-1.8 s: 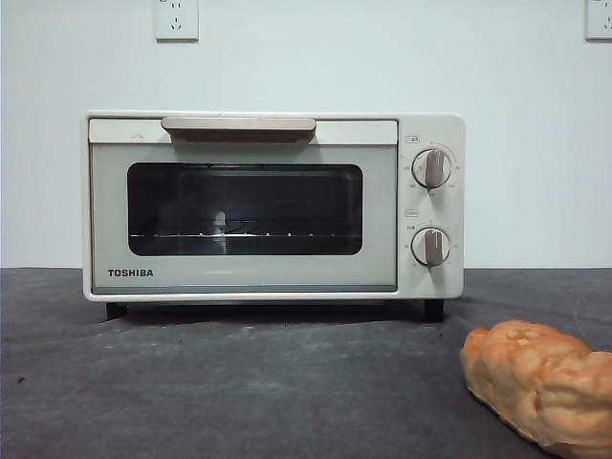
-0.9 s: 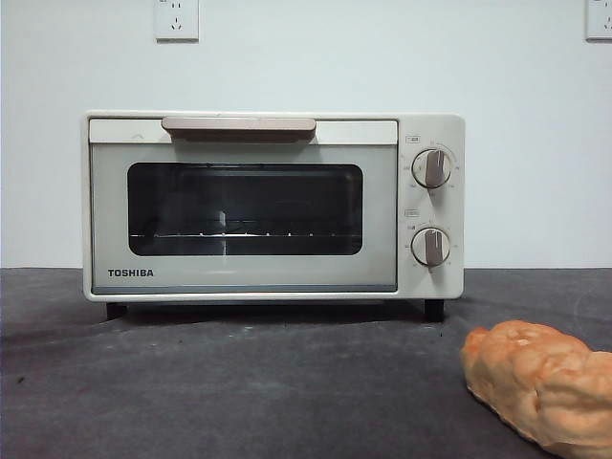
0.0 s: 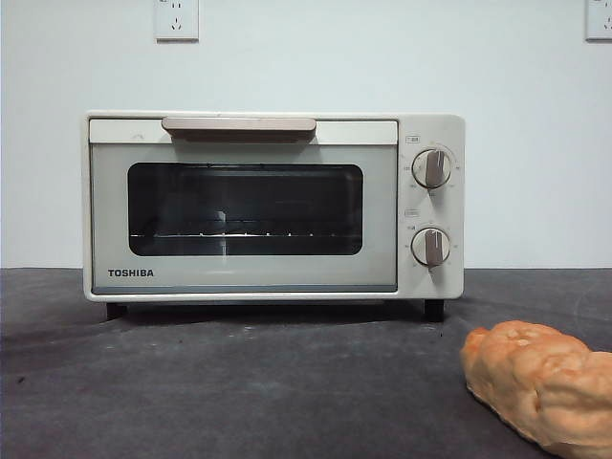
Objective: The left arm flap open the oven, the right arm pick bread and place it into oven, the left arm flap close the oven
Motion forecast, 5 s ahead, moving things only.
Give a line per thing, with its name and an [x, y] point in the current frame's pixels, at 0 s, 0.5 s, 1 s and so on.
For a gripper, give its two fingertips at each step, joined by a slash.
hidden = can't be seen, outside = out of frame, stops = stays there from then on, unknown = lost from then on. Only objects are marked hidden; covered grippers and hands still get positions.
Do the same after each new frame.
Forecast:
golden bread loaf: [547, 388] [547, 388] [547, 388] [547, 388] [546, 385] [540, 324] [530, 166] [533, 122] stops
toaster oven door with glass window: [244, 205] [244, 205] [244, 205] [244, 205] [244, 205] [244, 205] [244, 205] [244, 205] [244, 205] [240, 205] [231, 229]
left gripper: outside outside outside outside outside outside outside [202, 77]/[208, 70] [232, 113]/[239, 107] [251, 127]/[259, 120] [228, 199]/[237, 192]
right gripper: outside outside outside [475, 329]/[573, 324] [481, 373]/[562, 353] [489, 307]/[544, 293] [474, 152]/[530, 140] [478, 111]/[535, 96] stops

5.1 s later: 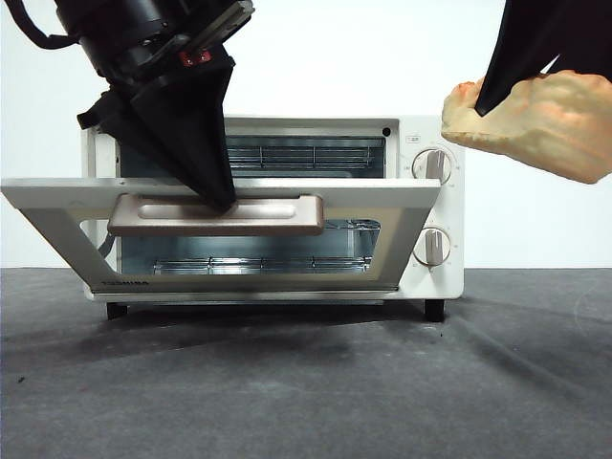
golden bread loaf: [534, 124] [531, 125] [399, 146] [278, 188] [262, 213] [262, 221] [256, 223] stops
toaster oven door with glass window: [229, 232] [226, 321] stops
left gripper: [224, 209]/[233, 202] [208, 212]/[220, 205] [86, 158]/[100, 150] [5, 102]/[19, 93] [0, 94]/[11, 86] [0, 94]/[5, 90] [0, 94]/[5, 90] [0, 94]/[10, 87] [2, 92]/[16, 82] [3, 91]/[18, 81] [10, 89]/[26, 79]
right gripper: [480, 114]/[536, 98] [478, 114]/[534, 98] [358, 132]/[409, 124] [251, 169]/[296, 170] [246, 190]/[284, 198] [235, 210]/[294, 218] [224, 199]/[295, 214] [232, 123]/[305, 146] [301, 31]/[374, 58] [398, 34]/[419, 47] [422, 43]/[428, 52]

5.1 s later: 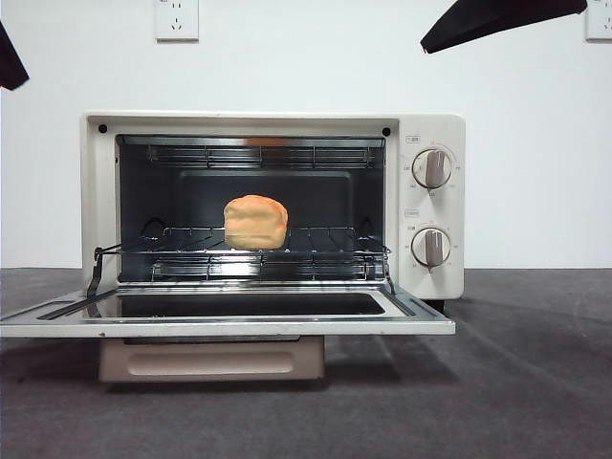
golden bread loaf: [256, 223] [256, 223] [256, 223] [256, 223] [256, 223] [260, 218] [264, 209] [265, 210] stops
toaster oven door with glass window: [226, 325] [226, 325] [226, 325] [226, 325] [226, 324] [227, 306] [231, 266] [242, 219] [246, 205] stops
left gripper: [12, 89]/[28, 78] [1, 206]/[9, 195] [8, 263]/[19, 255] [19, 329]/[30, 320] [31, 345]/[42, 335] [46, 335]/[56, 325] [63, 307]/[72, 297] [90, 239]/[96, 230] [98, 180]/[102, 172] [37, 67]/[44, 59] outside

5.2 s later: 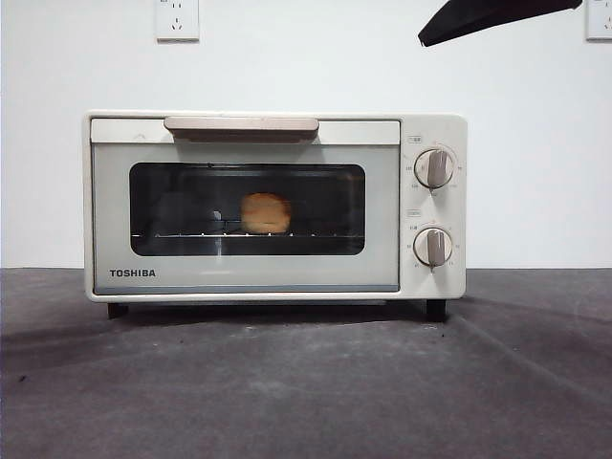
right gripper: [419, 36]/[426, 46] [388, 3]/[409, 27] [400, 14]/[410, 27] stops

